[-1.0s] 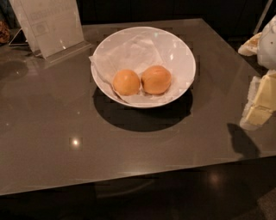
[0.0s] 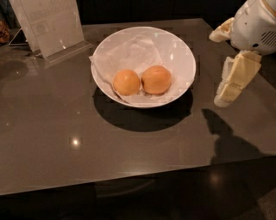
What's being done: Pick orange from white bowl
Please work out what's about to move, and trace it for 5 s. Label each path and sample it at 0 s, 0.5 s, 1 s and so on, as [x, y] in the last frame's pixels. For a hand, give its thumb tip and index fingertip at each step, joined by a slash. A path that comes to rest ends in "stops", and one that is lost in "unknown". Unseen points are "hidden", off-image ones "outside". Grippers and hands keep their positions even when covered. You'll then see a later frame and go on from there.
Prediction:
right robot hand: [211, 38]/[216, 101] [197, 35]/[205, 94] [196, 34]/[203, 93] [188, 38]/[193, 85] [185, 52]/[187, 77] [178, 50]/[181, 80] [168, 47]/[173, 82] [159, 51]/[164, 84] [153, 56]/[159, 88] [152, 61]/[156, 91] [151, 65]/[153, 93]

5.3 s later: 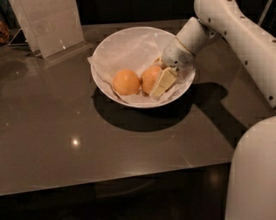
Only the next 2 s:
larger orange: [155, 80] [154, 81] [158, 76] [164, 68] [170, 56]
right robot hand: [151, 68]/[151, 95] [151, 69]/[151, 93] [155, 64]/[154, 88] [161, 55]/[158, 81] [166, 42]/[164, 71]

